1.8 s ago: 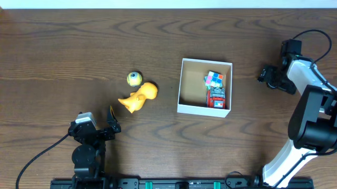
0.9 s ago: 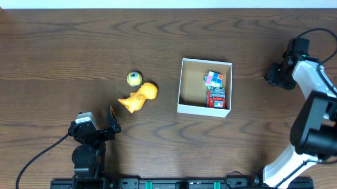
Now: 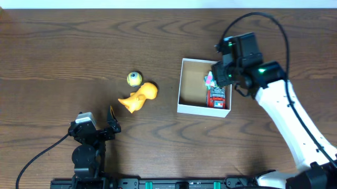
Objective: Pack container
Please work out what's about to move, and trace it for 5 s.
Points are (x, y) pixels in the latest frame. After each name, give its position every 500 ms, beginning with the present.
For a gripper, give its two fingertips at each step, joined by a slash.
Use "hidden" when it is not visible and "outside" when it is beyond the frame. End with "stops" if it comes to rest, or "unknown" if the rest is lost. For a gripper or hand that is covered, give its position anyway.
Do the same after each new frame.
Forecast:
multicolored puzzle cube: (214, 80) (214, 80) (214, 80) (213, 79) (214, 79) (214, 79) (212, 78) (209, 77) stops
robot's right gripper: (212, 72)/(227, 68) (212, 72)/(227, 68) (207, 73)/(224, 68) (218, 75)/(238, 73) (227, 82)/(238, 83) (227, 90)/(234, 91) (225, 84)/(230, 85) (219, 82)/(225, 82) (213, 76)/(223, 75) (234, 65)/(260, 65) (245, 67)/(272, 69)

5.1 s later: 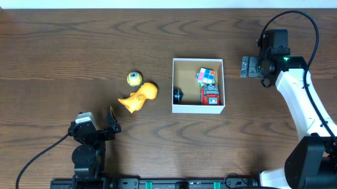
orange rubber animal toy: (139, 97) (139, 97) (139, 97) (139, 97) (139, 97) (145, 93) (155, 85) (165, 78) (184, 76) (193, 77) (192, 77)
robot's left gripper: (82, 112)/(110, 107) (99, 111)/(125, 111) (101, 97)/(127, 94) (130, 96)/(153, 99) (128, 88)/(151, 98) (136, 94)/(144, 98) (138, 97)/(139, 97) (149, 77)/(150, 78) (185, 78)/(186, 78) (189, 79)/(189, 79) (187, 80)/(188, 80)

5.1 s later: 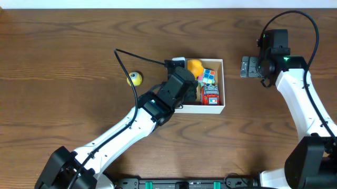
orange rubber animal toy: (192, 77) (195, 77) (191, 81) (192, 85) (196, 88) (196, 87) (196, 87) (196, 86) (196, 86) stops
robot's left gripper: (189, 80)/(189, 80) (193, 81)/(193, 81) (189, 85)/(189, 85) (179, 87)/(194, 87) (188, 82)/(195, 82) (190, 89)/(202, 91) (188, 89)/(203, 93) (192, 88)/(199, 91) (189, 85)/(204, 91) (190, 85)/(205, 90) (195, 86)/(199, 88)

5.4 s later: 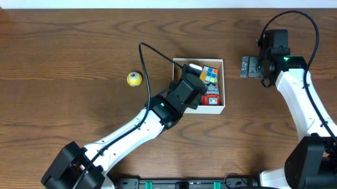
white cardboard box: (199, 86) (199, 86) (199, 86) (199, 86) (199, 86) (199, 86) (199, 87) (199, 87) (199, 87) (194, 88) (191, 90)
orange rubber animal toy: (193, 83) (193, 83) (193, 84) (194, 84) (194, 83) (194, 83) (194, 82) (192, 85) (190, 88) (185, 90) (182, 92)
multicolored puzzle cube: (210, 75) (210, 75) (210, 75) (210, 75) (211, 75) (211, 75) (212, 76) (212, 76) (212, 76) (207, 77) (204, 79)
red toy truck: (211, 95) (211, 95) (211, 95) (211, 95) (211, 95) (211, 96) (211, 97) (211, 97) (211, 97) (206, 98) (203, 99)
robot's left gripper: (190, 84)/(192, 85) (189, 84)/(192, 85) (185, 84)/(192, 87) (177, 80)/(195, 87) (184, 79)/(199, 86) (189, 85)/(194, 88) (191, 81)/(191, 82) (189, 86)/(189, 87) (185, 85)/(186, 85) (182, 86)/(184, 87) (180, 83)/(192, 84)

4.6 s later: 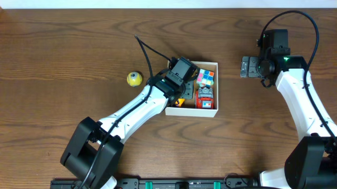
robot's left gripper: (178, 86)/(189, 87) (180, 83)/(192, 84) (172, 70)/(185, 72) (125, 57)/(140, 56) (119, 65)/(137, 63) (124, 75)/(142, 74) (126, 77)/(142, 76) (134, 73)/(135, 73) (126, 74)/(143, 73) (125, 75)/(142, 74) (131, 73)/(133, 73)

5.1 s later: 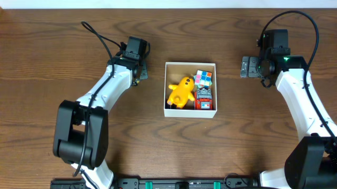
yellow ball with eye: (134, 79) (134, 79) (134, 79) hidden hidden hidden (180, 68) hidden (174, 78) stops
robot's left gripper: (132, 71)/(133, 71) (123, 67)/(140, 65) (126, 76)/(142, 75) (128, 78)/(141, 77) (133, 77)/(135, 77) (162, 60)/(164, 61) (180, 66)/(182, 66) (172, 66)/(186, 68) (139, 56)/(155, 56) (104, 62)/(131, 58) (104, 62)/(131, 58)

